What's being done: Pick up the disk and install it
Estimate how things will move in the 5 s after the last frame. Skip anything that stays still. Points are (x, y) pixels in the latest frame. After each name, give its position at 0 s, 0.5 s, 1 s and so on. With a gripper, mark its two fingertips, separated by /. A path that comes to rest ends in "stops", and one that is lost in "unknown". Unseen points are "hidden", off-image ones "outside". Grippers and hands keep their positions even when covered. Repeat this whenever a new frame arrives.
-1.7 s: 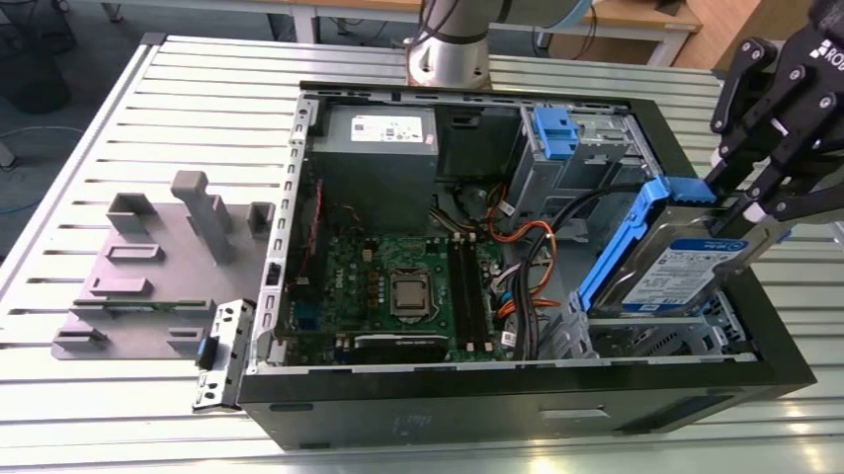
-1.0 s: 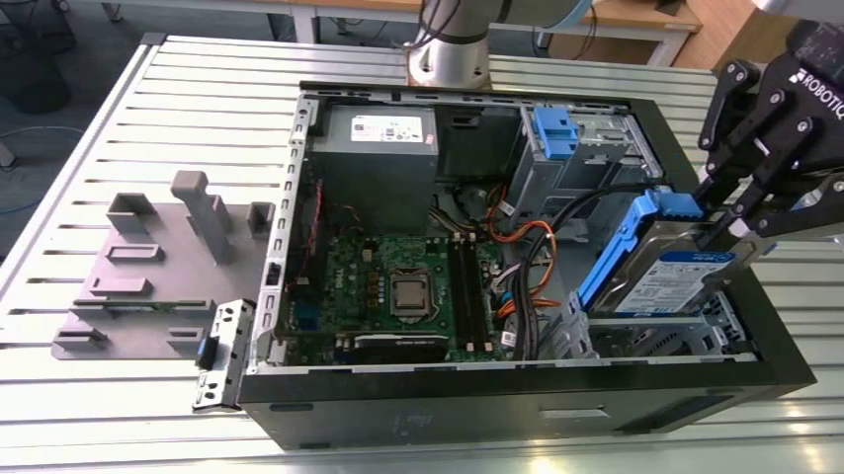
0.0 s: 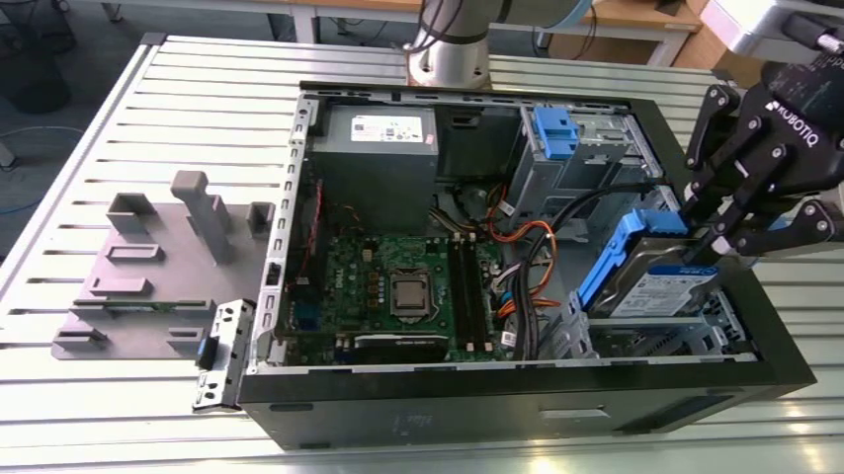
hard disk in blue caddy: (654, 276) (648, 281) (643, 286) (639, 291) (635, 295) (633, 298) (633, 298) (634, 299) (620, 314) (613, 321) (613, 321)
gripper: (679, 231)/(692, 257) (672, 237)/(685, 264) (665, 244)/(678, 270) (659, 250)/(671, 276) (653, 256)/(664, 282) (649, 259)/(660, 285) (648, 259)/(660, 285) (648, 256)/(662, 288) stops

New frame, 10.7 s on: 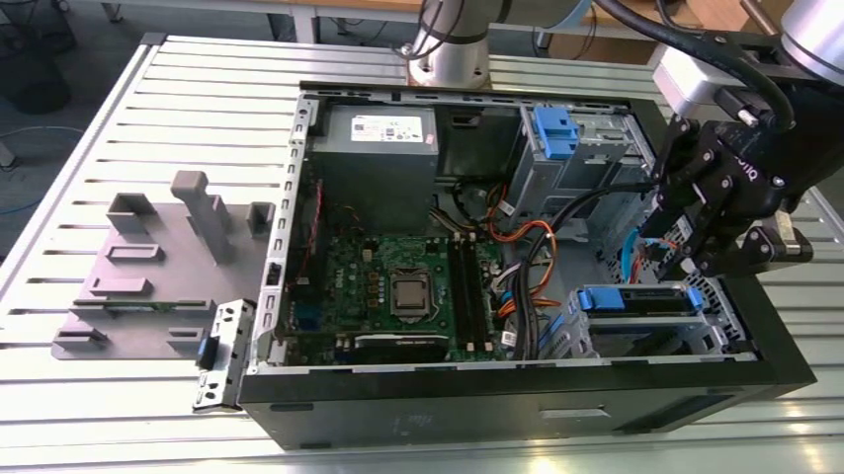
gripper: (649, 236)/(666, 274) (653, 237)/(671, 276) (652, 240)/(670, 278) (651, 241)/(668, 280) (651, 242)/(668, 280) (651, 243)/(667, 280) (655, 255)/(661, 269) stops

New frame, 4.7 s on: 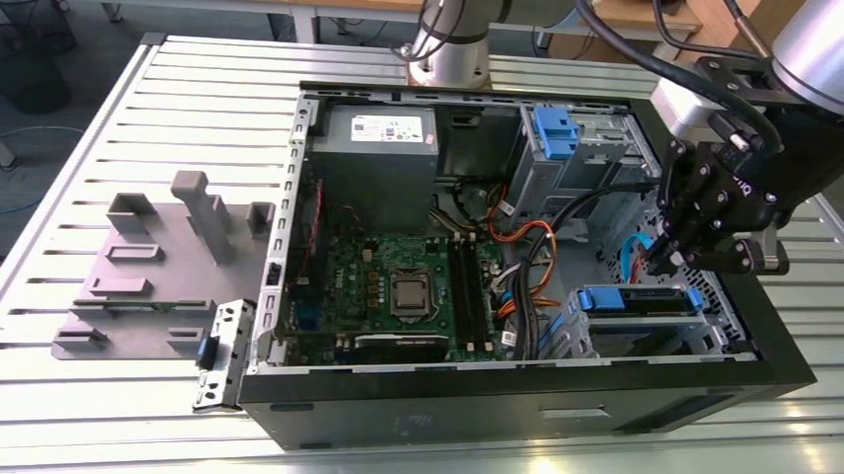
gripper: (654, 261)/(656, 267) (652, 261)/(655, 267) (652, 264)/(654, 270) (652, 265)/(654, 271) (650, 266)/(652, 272) (650, 266)/(652, 272) (650, 267)/(652, 273) (651, 270)/(653, 276) (649, 274)/(652, 280) stops

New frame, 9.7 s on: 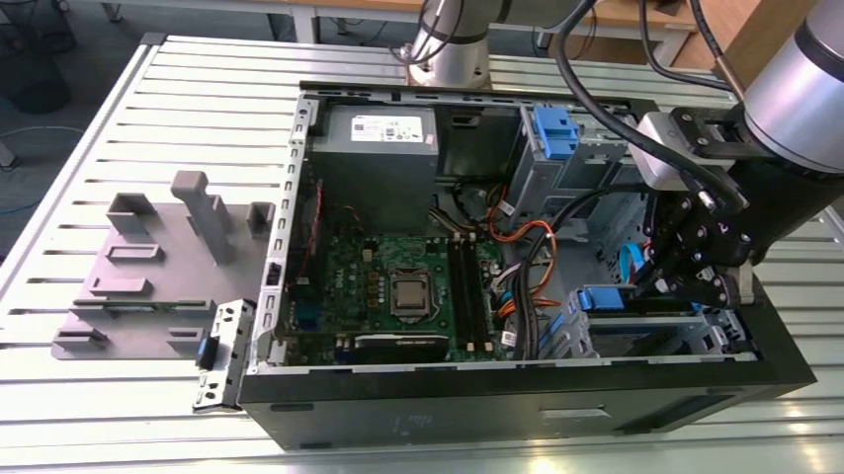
gripper: (642, 285)/(645, 291) (642, 285)/(645, 291) (641, 281)/(646, 295) (641, 281)/(646, 295) (641, 281)/(646, 295) (643, 279)/(648, 293) (646, 276)/(652, 289) (649, 273)/(655, 286) (652, 273)/(658, 286) (656, 272)/(662, 286) (660, 268)/(667, 282)

